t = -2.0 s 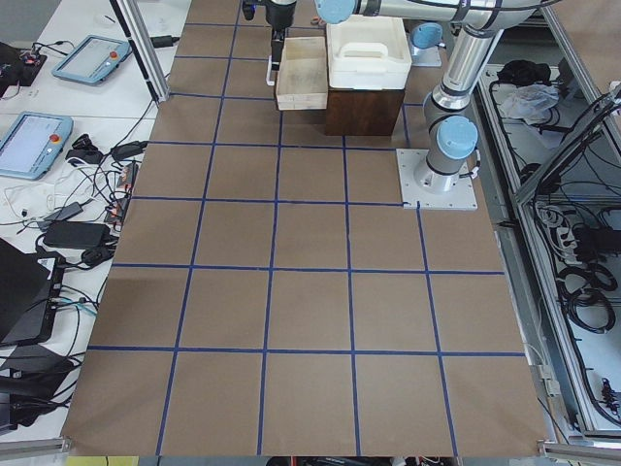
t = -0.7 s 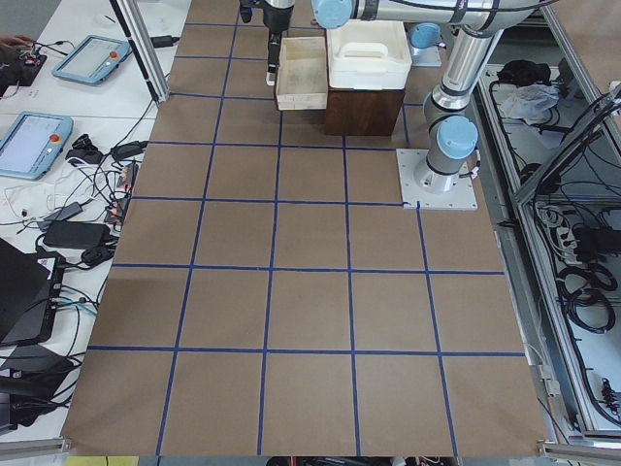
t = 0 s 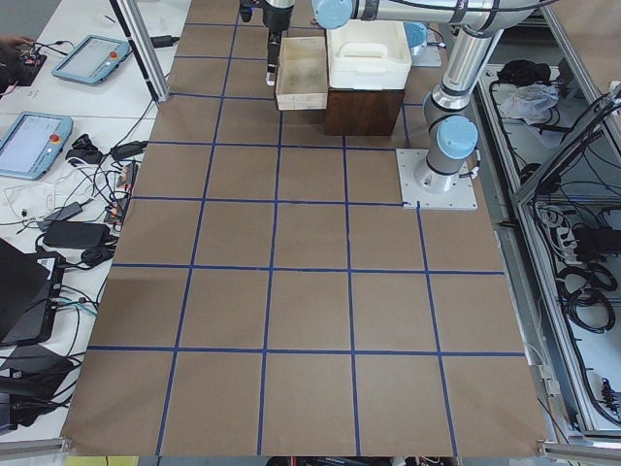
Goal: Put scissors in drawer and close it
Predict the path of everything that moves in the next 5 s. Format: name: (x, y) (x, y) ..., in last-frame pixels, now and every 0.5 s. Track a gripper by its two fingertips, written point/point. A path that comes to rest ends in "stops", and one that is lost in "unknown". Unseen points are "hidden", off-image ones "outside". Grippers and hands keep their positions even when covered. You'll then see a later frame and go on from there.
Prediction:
robot's right gripper: outside outside outside (339, 4)/(322, 5) (339, 8)/(324, 9) (338, 10)/(326, 11) (335, 10)/(328, 11) (332, 7)/(326, 7) outside outside outside

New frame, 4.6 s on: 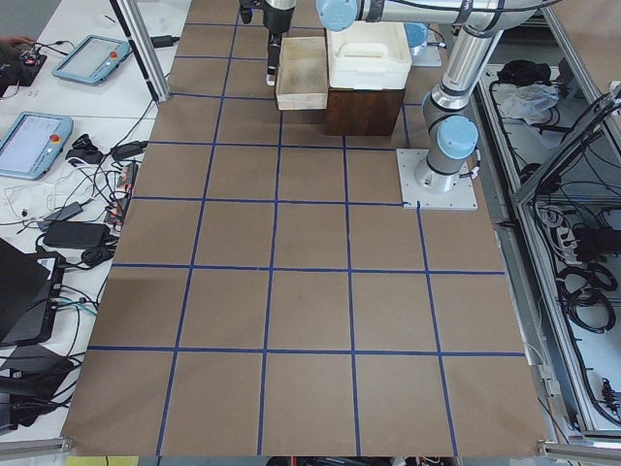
orange-handled scissors: hidden hidden (297, 45) (299, 59) (302, 74) (303, 79) stops
robot's left gripper: (271, 76)/(272, 55) (274, 79)/(276, 58) (274, 80)/(275, 59) (274, 80)/(275, 59) (274, 80)/(275, 59) (274, 80)/(275, 59) (274, 79)/(275, 59) (268, 75)/(271, 56) (259, 74)/(262, 56) (249, 77)/(252, 60) (249, 82)/(251, 66)
robot's right gripper: outside (306, 8)/(298, 9) (312, 43)/(305, 44) (317, 60)/(310, 61) (322, 60)/(314, 62) (324, 46)/(301, 49) (318, 2)/(294, 1) outside outside stops

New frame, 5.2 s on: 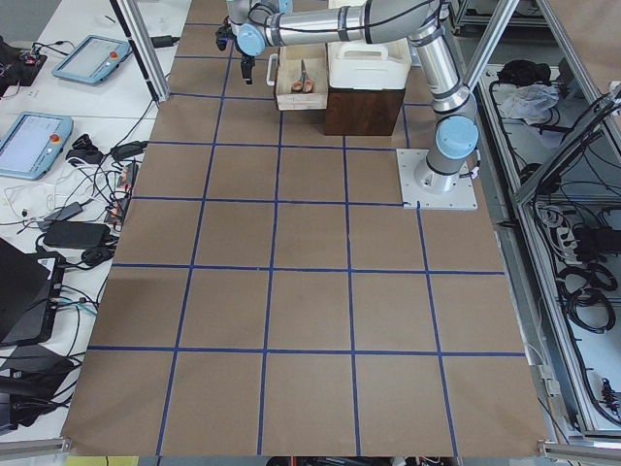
orange-handled scissors: (303, 79) (304, 79) (306, 79) (308, 79) (312, 79) (316, 79) (321, 79) (323, 79) hidden hidden hidden
wooden drawer with white handle: (302, 73) (303, 73) (305, 73) (307, 73) (312, 73) (317, 73) (323, 73) (328, 73) (333, 73) stops
robot's left gripper: (251, 85)/(253, 68) (258, 88)/(260, 72) (265, 88)/(267, 71) (269, 85)/(271, 68) (274, 85)/(275, 68) (279, 85)/(280, 68) (285, 86)/(286, 69) (290, 85)/(291, 69) (295, 85)/(296, 69) (302, 82)/(302, 66) (306, 83)/(306, 67)

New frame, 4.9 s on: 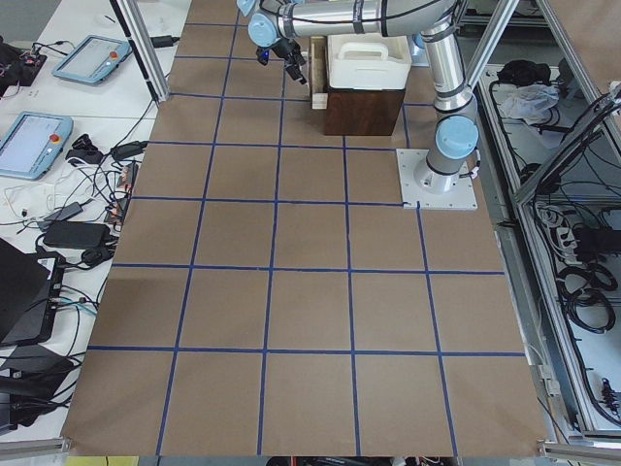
wooden drawer with white handle: (336, 73) (338, 73) (342, 73) (346, 73) stops
robot's left gripper: (305, 83)/(305, 67) (309, 83)/(309, 67) (315, 82)/(314, 66) (320, 83)/(320, 67) (324, 83)/(323, 67) (326, 81)/(324, 66) (327, 80)/(326, 65) (323, 77)/(322, 61) (313, 73)/(312, 56) (292, 69)/(292, 50) (286, 57)/(288, 37)

